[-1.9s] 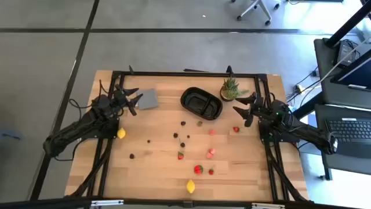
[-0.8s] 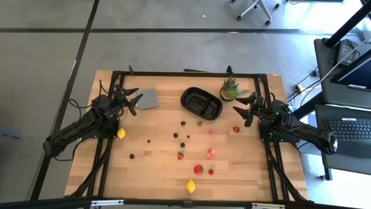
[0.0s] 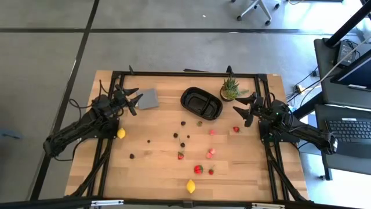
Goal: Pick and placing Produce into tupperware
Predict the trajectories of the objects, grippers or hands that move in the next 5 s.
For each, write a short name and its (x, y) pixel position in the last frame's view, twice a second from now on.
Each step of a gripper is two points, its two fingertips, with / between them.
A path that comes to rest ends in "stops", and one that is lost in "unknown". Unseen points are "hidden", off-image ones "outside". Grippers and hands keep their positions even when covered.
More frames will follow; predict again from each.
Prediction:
robot's right gripper: (233, 107)/(235, 99) (233, 107)/(235, 99) (233, 107)/(235, 99) (233, 107)/(235, 99) (233, 107)/(235, 99) (234, 107)/(236, 99) (234, 110)/(239, 104) (235, 126)/(241, 120) (233, 130)/(238, 123) (234, 133)/(238, 125) (233, 135)/(237, 129)

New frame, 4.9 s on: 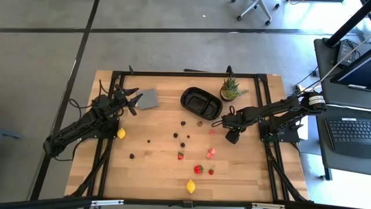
small red strawberry: hidden hidden hidden (200, 88) (202, 86) (199, 90) (198, 93) (198, 93) (191, 96) stops
robot's right gripper: (233, 135)/(238, 128) (234, 134)/(236, 130) (213, 123)/(215, 119) (194, 92)/(197, 87) (200, 89)/(203, 84) (196, 96)/(199, 92) (196, 97)/(199, 93) (196, 97)/(199, 93) (195, 100)/(200, 93) (206, 123)/(210, 115) (211, 135)/(216, 128)

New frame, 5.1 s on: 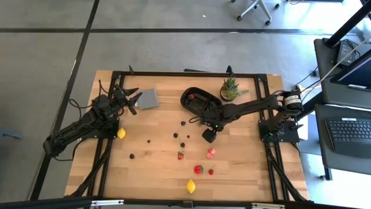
robot's right gripper: (209, 135)/(215, 129) (209, 136)/(214, 129) (208, 134)/(209, 133) (188, 104)/(190, 102) (199, 102)/(200, 100) (198, 105)/(201, 99) (196, 123)/(197, 115) (194, 128)/(193, 122) (195, 130)/(195, 124) (196, 130)/(196, 125) (208, 133)/(208, 128)

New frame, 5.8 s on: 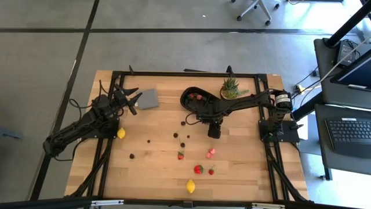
dark red berry: hidden hidden hidden (206, 123) (205, 127) hidden hidden hidden hidden hidden (192, 106)
robot's right gripper: (214, 127)/(215, 122) (213, 126)/(214, 121) (213, 126)/(213, 122) (213, 124)/(213, 124) (207, 128)/(207, 128) (195, 99)/(195, 99) (197, 100)/(197, 100) (197, 103)/(199, 98) (200, 124)/(200, 113) (209, 148)/(207, 136) (212, 155)/(209, 145)

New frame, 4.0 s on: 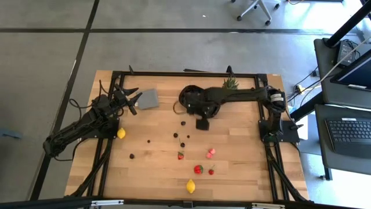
pink raspberry: (212, 151) hidden hidden hidden hidden hidden hidden hidden hidden (192, 100) (192, 100)
robot's right gripper: (200, 124)/(200, 113) (209, 148)/(207, 136) (212, 155)/(209, 145) (212, 157)/(209, 147) (211, 153)/(210, 149) (201, 124)/(201, 121) (193, 104)/(194, 101) (194, 102)/(196, 97) (193, 110)/(195, 100) (203, 135)/(203, 122) (205, 154)/(205, 141)

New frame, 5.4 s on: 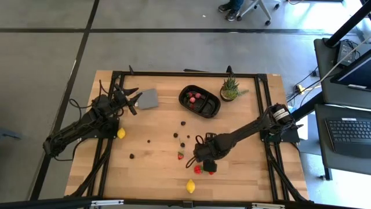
robot's right gripper: (206, 161)/(206, 148) (208, 161)/(209, 151) (206, 151)/(206, 147) (194, 110)/(194, 107) (197, 99)/(198, 97) (196, 102)/(198, 96) (195, 124)/(196, 114) (198, 155)/(198, 142) (194, 170)/(192, 157) (197, 176)/(195, 163) (199, 177)/(197, 165)

